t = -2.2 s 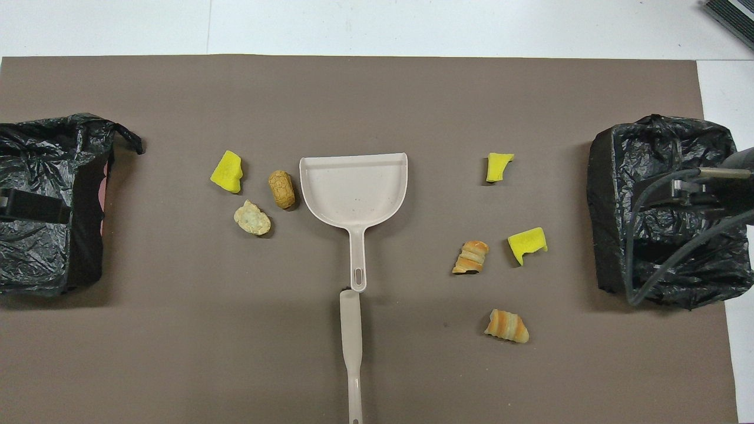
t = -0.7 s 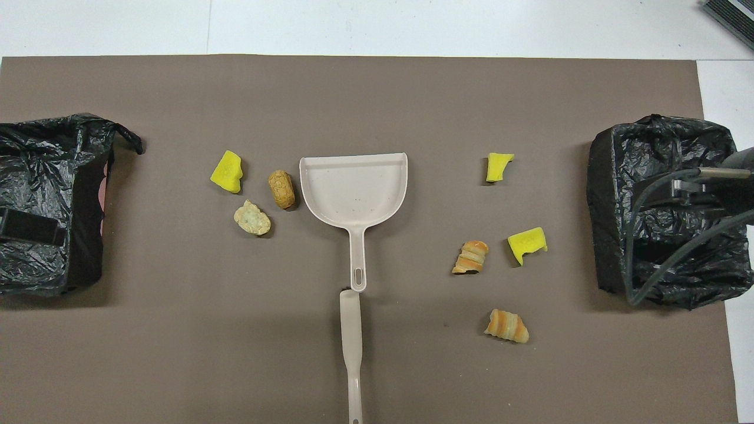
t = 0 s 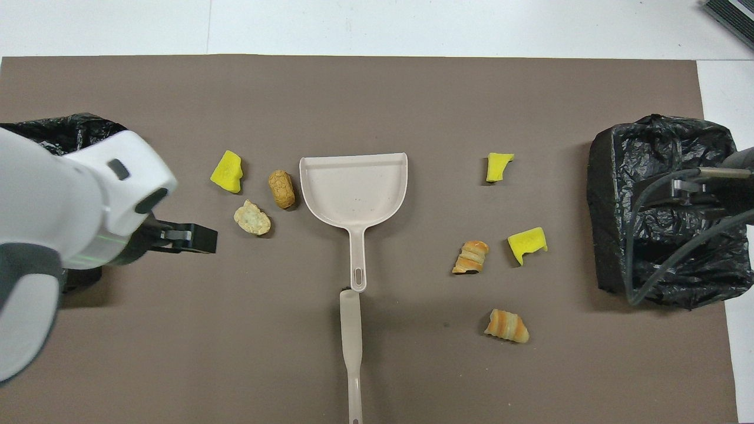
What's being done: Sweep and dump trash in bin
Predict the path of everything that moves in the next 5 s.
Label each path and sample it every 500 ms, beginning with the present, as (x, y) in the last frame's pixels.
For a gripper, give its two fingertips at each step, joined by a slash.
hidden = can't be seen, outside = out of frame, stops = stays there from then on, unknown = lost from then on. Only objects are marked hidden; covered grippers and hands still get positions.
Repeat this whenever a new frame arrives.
beige hand brush: (352, 357) (352, 357) (352, 357) (352, 357) (352, 357) (340, 351) (321, 342) (246, 292) (193, 218) (183, 174) (184, 165)
robot's left gripper: (201, 242)/(135, 239) (302, 316)/(246, 307) (342, 365)/(293, 357) (378, 390)/(332, 381) (374, 396)/(330, 388) (362, 390)/(346, 387) (331, 373)/(317, 371) (248, 329)/(233, 328) (180, 235)/(166, 232) (172, 189)/(159, 185) (184, 191)/(171, 186)
robot's right gripper: (705, 211)/(635, 204) (705, 211)/(636, 204) (717, 211)/(647, 202) (719, 211)/(649, 202) (721, 211)/(651, 202) (724, 207)/(654, 197) (703, 200)/(634, 193) (578, 154)/(519, 152) (456, 167)/(406, 167) (408, 191)/(362, 192) (385, 226)/(340, 227)

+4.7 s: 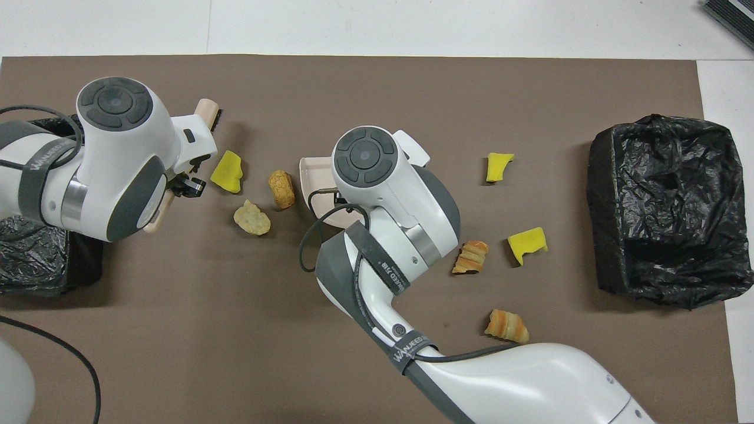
beige dustpan: (355, 203) (355, 203) (354, 202) (353, 202) (352, 201) (352, 201) (352, 201) (352, 197) (354, 191) (361, 185) (365, 193)
beige hand brush: (183, 164) (185, 165) (186, 166) (182, 167) (178, 166) (183, 160) (184, 168) (195, 185) (207, 204) (201, 214) (191, 205)
yellow sponge piece: (227, 172) (227, 172) (227, 172) (227, 172) (227, 172) (227, 172) (228, 172) (231, 173) (239, 180) (244, 186) (244, 186)
robot's left gripper: (177, 190)/(164, 185) (183, 191)/(170, 187) (179, 191)/(166, 187) (175, 192)/(162, 187) (170, 193)/(157, 189) (179, 185)/(166, 183) (183, 192)/(170, 190) (187, 209)/(175, 207) (208, 228)/(195, 227) (201, 237)/(188, 237) (198, 227)/(185, 230)
robot's right gripper: (400, 204)/(355, 204) (383, 235)/(340, 238) (376, 248)/(343, 253) (366, 250)/(352, 252) (366, 250)/(351, 252) (366, 250)/(351, 252) (365, 249)/(350, 251) (366, 248)/(352, 252) (384, 234)/(371, 240) (404, 220)/(393, 229) (414, 216)/(406, 228)

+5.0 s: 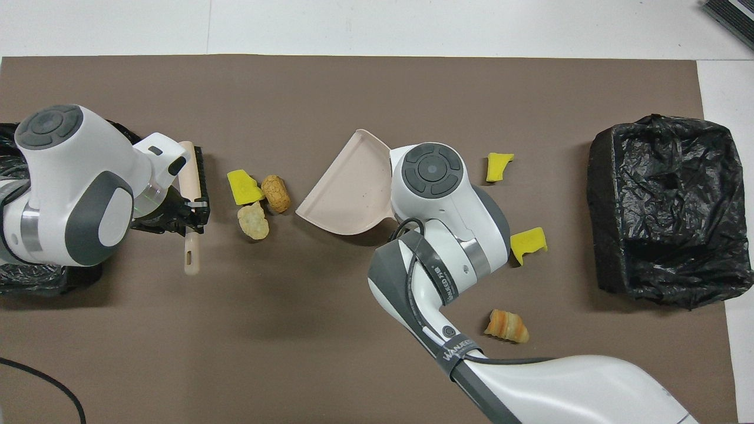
beige dustpan: (365, 193) (370, 200) (372, 200) (373, 201) (373, 203) (373, 204) (374, 204) (374, 205) (375, 206) (381, 203) (431, 177)
beige hand brush: (191, 205) (209, 213) (256, 221) (304, 231) (300, 239) (274, 253) (283, 271) (286, 277) (289, 283) (296, 312) (314, 352)
yellow sponge piece: (244, 186) (248, 187) (283, 192) (328, 206) (352, 217) (352, 218) (354, 218) (362, 218) (370, 219) (380, 216) (429, 191)
brown oval nugget: (276, 193) (279, 193) (308, 188) (349, 191) (373, 196) (373, 197) (374, 197) (375, 196) (377, 195) (382, 191) (430, 164)
pale pastry piece: (253, 220) (253, 220) hidden hidden hidden (290, 234) (302, 236) (325, 235) (348, 235) (367, 231) (416, 208)
robot's left gripper: (198, 227)/(185, 230) (213, 234)/(201, 237) (249, 240)/(236, 242) (320, 257)/(308, 258) (317, 254)/(304, 256) (283, 280)/(271, 286) (302, 283)/(290, 287) (325, 283)/(313, 283) (323, 282)/(310, 282) (301, 337)/(286, 337) (321, 380)/(307, 381)
robot's right gripper: (414, 216)/(406, 228) (422, 213)/(417, 227) (424, 212)/(419, 226) (425, 212)/(420, 225) (425, 210)/(422, 224) (426, 209)/(423, 223) (426, 209)/(424, 223) (428, 207)/(425, 222) (429, 207)/(427, 221) (435, 202)/(433, 217) (490, 175)/(489, 191)

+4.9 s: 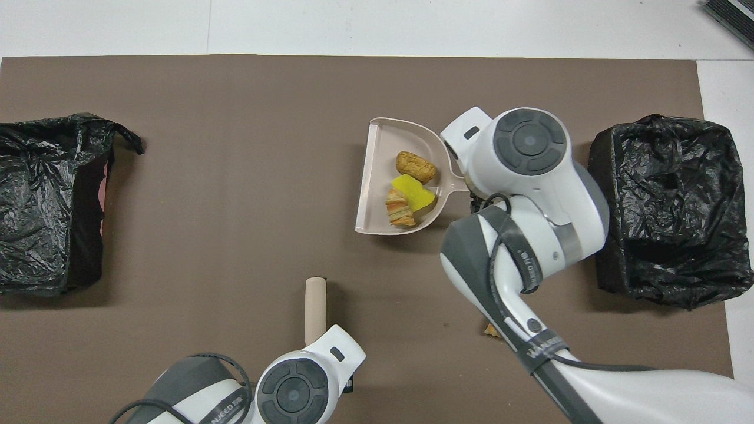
beige dustpan: (416, 179) (525, 164) (634, 176) (727, 187) (736, 184) (751, 186) (753, 183) (745, 168) (712, 153) (618, 134) (515, 123)
yellow sponge piece: (413, 193) (525, 181) (634, 193) (720, 205) (689, 207) (681, 216) (690, 217) (693, 217) (694, 217) hidden hidden
brown oval nugget: (415, 166) (527, 153) (638, 164) (721, 175) (671, 179) (648, 195) (647, 194) (647, 194) (647, 194) hidden hidden
pale pastry piece: (401, 210) (511, 198) (611, 214) (684, 229) (640, 235) (641, 232) (641, 232) (641, 232) (641, 232) (641, 232) hidden
robot's left gripper: (321, 379)/(308, 380) (316, 377)/(304, 377) (324, 361)/(287, 366) (281, 296)/(233, 302) (206, 263)/(157, 262) (155, 229)/(99, 227) (112, 209)/(47, 208) (91, 209)/(21, 208) (93, 212)/(23, 211) (87, 214)/(14, 213) (85, 215)/(13, 213)
robot's right gripper: (478, 177)/(476, 193) (595, 166)/(592, 183) outside outside outside outside outside outside outside (721, 144)/(712, 163) (561, 168)/(547, 180)

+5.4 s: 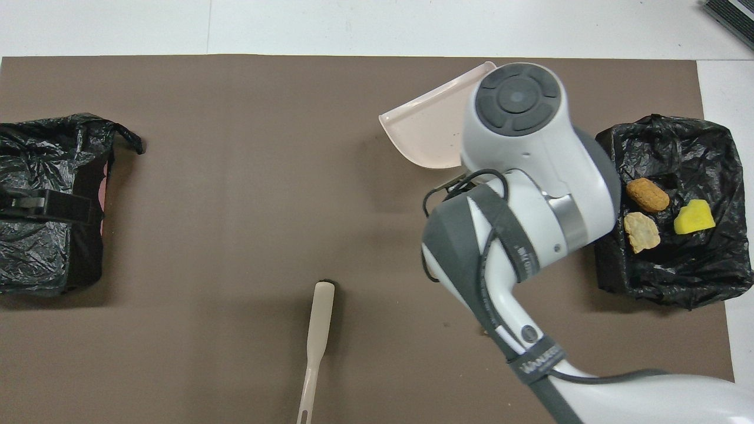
beige dustpan: (452, 127) (384, 148) (351, 169) (331, 181) stops
robot's left gripper: (85, 215)/(13, 213) (85, 215)/(13, 213) (85, 215)/(13, 213) (85, 215)/(13, 213) (85, 215)/(13, 213) (85, 215)/(13, 214) (85, 215)/(13, 214) (85, 215)/(13, 214) (85, 215)/(13, 214) (91, 216)/(19, 214) (127, 174)/(59, 169)
robot's right gripper: (488, 181)/(473, 189) (400, 201)/(384, 204) (359, 220)/(343, 222) (344, 228)/(328, 230) (338, 232)/(323, 234) (337, 232)/(322, 233) (350, 215)/(322, 215) (392, 178)/(344, 170) (481, 147)/(428, 130) (486, 205)/(428, 192) (433, 306)/(378, 294)

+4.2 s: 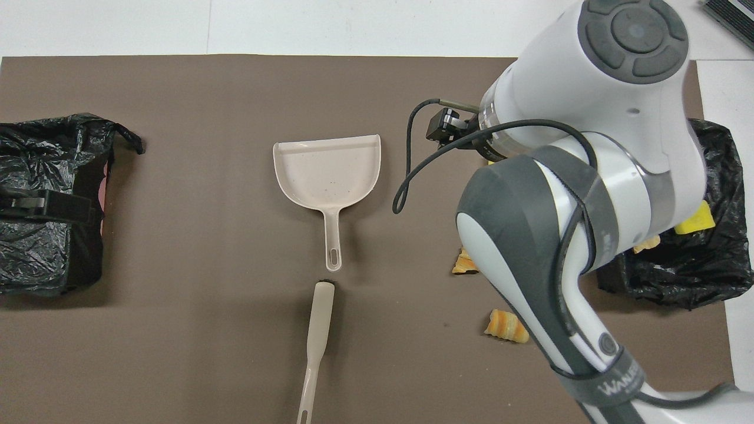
beige dustpan: (329, 186) (329, 186) (329, 186) (329, 186) (329, 186) (329, 186) (329, 186) (344, 184) (330, 167) (306, 193) (328, 227)
beige hand brush: (316, 347) (316, 347) (316, 347) (316, 347) (316, 347) (316, 347) (319, 346) (336, 347) (400, 352) (439, 361) (494, 366)
robot's left gripper: (85, 215)/(13, 214) (93, 210)/(21, 207) (190, 164)/(129, 159) (313, 179)/(265, 175) (339, 222)/(296, 216) (348, 239)/(305, 232) (349, 245)/(308, 239) (336, 242)/(320, 239) (288, 217)/(276, 206) (235, 220)/(230, 204) (258, 250)/(255, 235)
robot's right gripper: (498, 162)/(443, 144) (473, 242)/(416, 231) (405, 323)/(353, 312) (353, 351)/(306, 339) (339, 377)/(295, 367) (336, 377)/(298, 368) (318, 367)/(307, 364) (336, 366)/(324, 362) (396, 371)/(384, 365) (434, 383)/(422, 375) (484, 387)/(475, 377)

